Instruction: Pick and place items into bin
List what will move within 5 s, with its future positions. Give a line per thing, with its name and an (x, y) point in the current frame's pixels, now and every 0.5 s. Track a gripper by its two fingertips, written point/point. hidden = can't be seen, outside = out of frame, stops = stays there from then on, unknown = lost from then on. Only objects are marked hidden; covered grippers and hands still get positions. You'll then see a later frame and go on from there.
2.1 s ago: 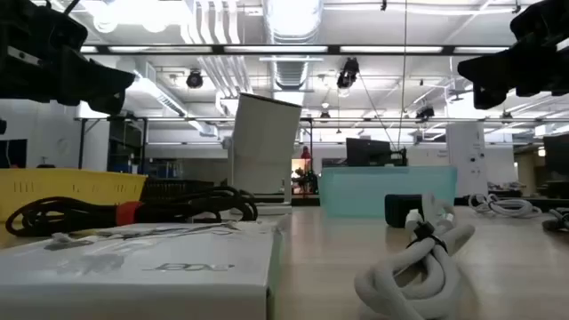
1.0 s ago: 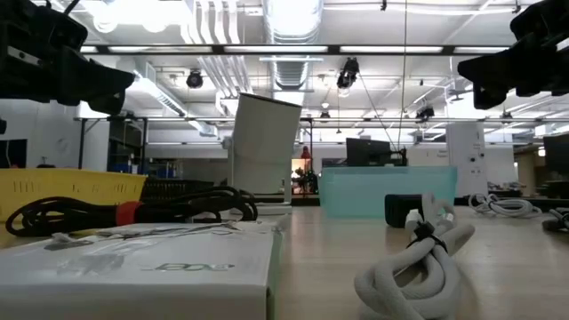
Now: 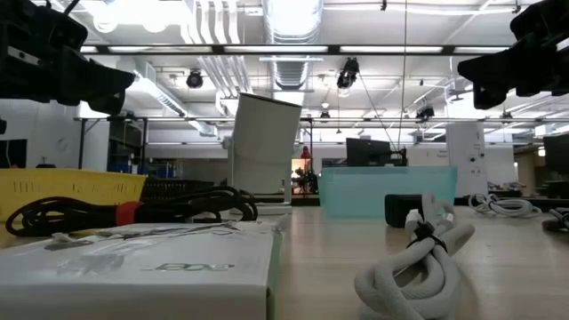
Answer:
robot's left gripper: (128, 90)/(128, 90) (128, 90)/(128, 90) (128, 90)/(128, 90) (128, 90)/(128, 90) (128, 90)/(128, 90) (128, 90)/(128, 90) (128, 90)/(128, 90) (129, 84)/(129, 84) (131, 75)/(131, 75) (137, 60)/(131, 56) (154, 51)/(145, 43)
robot's right gripper: (457, 70)/(457, 70) (457, 70)/(457, 70) (457, 70)/(457, 70) (457, 70)/(457, 70) (457, 70)/(457, 70) (457, 70)/(457, 70) (457, 70)/(457, 70) (457, 70)/(457, 70) (455, 71)/(455, 71) (459, 61)/(447, 75) outside

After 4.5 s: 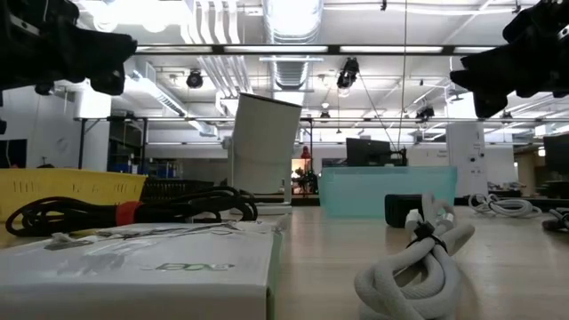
robot's left gripper: (136, 58)/(131, 56) (153, 51)/(144, 43) (164, 52)/(155, 44) (167, 33)/(159, 24) (175, 48)/(167, 37) stops
robot's right gripper: (459, 65)/(448, 77) outside/(448, 2) outside outside outside/(399, 9) (402, 45)/(390, 60) (399, 97)/(384, 106) (417, 143)/(390, 152) (411, 159)/(386, 166) (424, 196)/(396, 196) (430, 211)/(406, 209)

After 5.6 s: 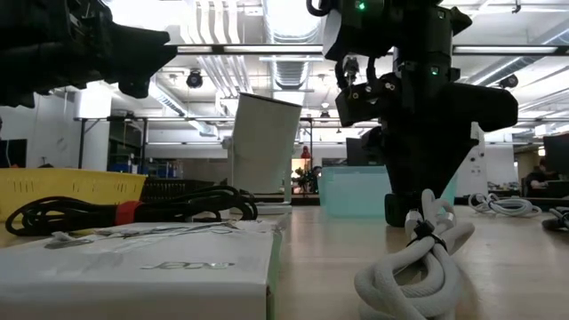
black power adapter: (407, 211) (401, 200) (365, 167) (303, 122) (250, 68) (230, 49) (231, 51) (233, 54) stops
robot's left gripper: (176, 50)/(168, 41) (176, 51)/(168, 41) (176, 51)/(168, 41) (176, 52)/(169, 45) (180, 60)/(173, 55) (205, 58)/(197, 56) (218, 54)/(206, 50) (231, 49)/(220, 44) (238, 50)/(229, 45) stops
robot's right gripper: (422, 212)/(405, 210) (420, 209)/(407, 208) (380, 167)/(368, 168) (292, 125)/(285, 126) (225, 43)/(230, 48) (227, 48)/(232, 52) (229, 53)/(234, 55) (229, 56)/(235, 58) (229, 54)/(235, 56) (229, 55)/(235, 57) (230, 57)/(238, 61)

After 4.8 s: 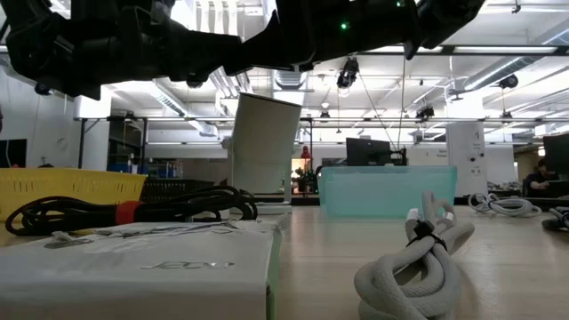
black power adapter: (234, 56) (234, 56) (234, 56) (234, 56) (226, 48) (205, 52) (178, 79) (137, 113) (94, 143) (77, 168) (76, 190)
robot's left gripper: (237, 50)/(232, 47) (238, 49)/(233, 46) (237, 48)/(232, 45) (237, 48)/(232, 45) (234, 49)/(228, 44) (212, 28)/(205, 18) (191, 67)/(188, 53) (149, 110)/(152, 100) (100, 144)/(108, 139) (78, 162)/(86, 159) (70, 162)/(82, 156)
robot's right gripper: (228, 55)/(236, 58) (266, 68)/(270, 75) (360, 114)/(353, 120) (364, 175)/(351, 172) (356, 162)/(340, 155) (365, 172)/(347, 163) stops

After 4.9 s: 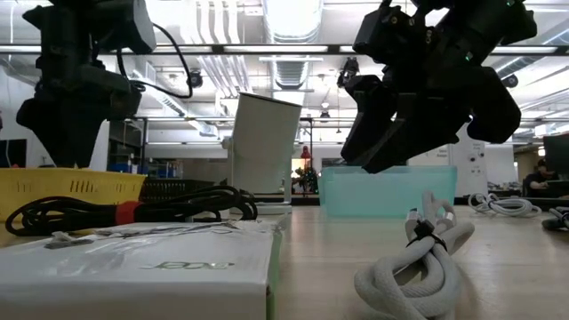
black cable bundle with red strap: (132, 212) (132, 212) (132, 212) (132, 212) (132, 212) (133, 212) (135, 212) (143, 201) (177, 147) (207, 101) (227, 86)
robot's left gripper: (70, 163)/(82, 157) (96, 149)/(104, 141) (187, 99)/(182, 86) (173, 125)/(148, 110) (100, 172)/(73, 155) (79, 205)/(50, 196) (77, 205)/(48, 197) (65, 200)/(59, 198) (106, 145)/(105, 144) (135, 112)/(134, 112) (156, 109)/(156, 109)
robot's right gripper: (364, 170)/(344, 160) (361, 168)/(342, 158) (355, 163)/(337, 153) (356, 164)/(338, 155) (356, 164)/(338, 154) (356, 163)/(337, 154) (355, 163)/(337, 153) (355, 163)/(337, 153) (350, 145)/(333, 138) (333, 97)/(322, 96) (318, 71)/(311, 75)

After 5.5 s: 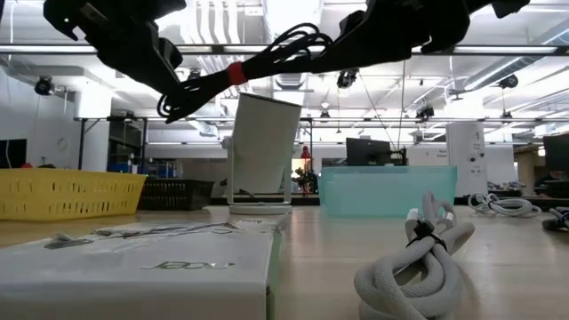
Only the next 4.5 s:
black cable bundle with red strap: (246, 71) (249, 78) (251, 84) (269, 91) (314, 91) (342, 76) (363, 72) (376, 75) (378, 86) (382, 102)
robot's left gripper: (176, 92)/(176, 92) (177, 92)/(177, 92) (176, 93)/(176, 92) (186, 88)/(169, 82) (207, 75)/(203, 73) (190, 84)/(183, 84) (172, 72)/(158, 67) (177, 56)/(165, 53) stops
robot's right gripper: (316, 67)/(308, 70) (311, 57)/(304, 62) (308, 60)/(307, 60) (320, 69)/(320, 69) (361, 63)/(361, 63) (388, 50)/(388, 50) (407, 49)/(407, 49) (408, 49)/(408, 49) (403, 66)/(403, 66) (406, 83)/(406, 83)

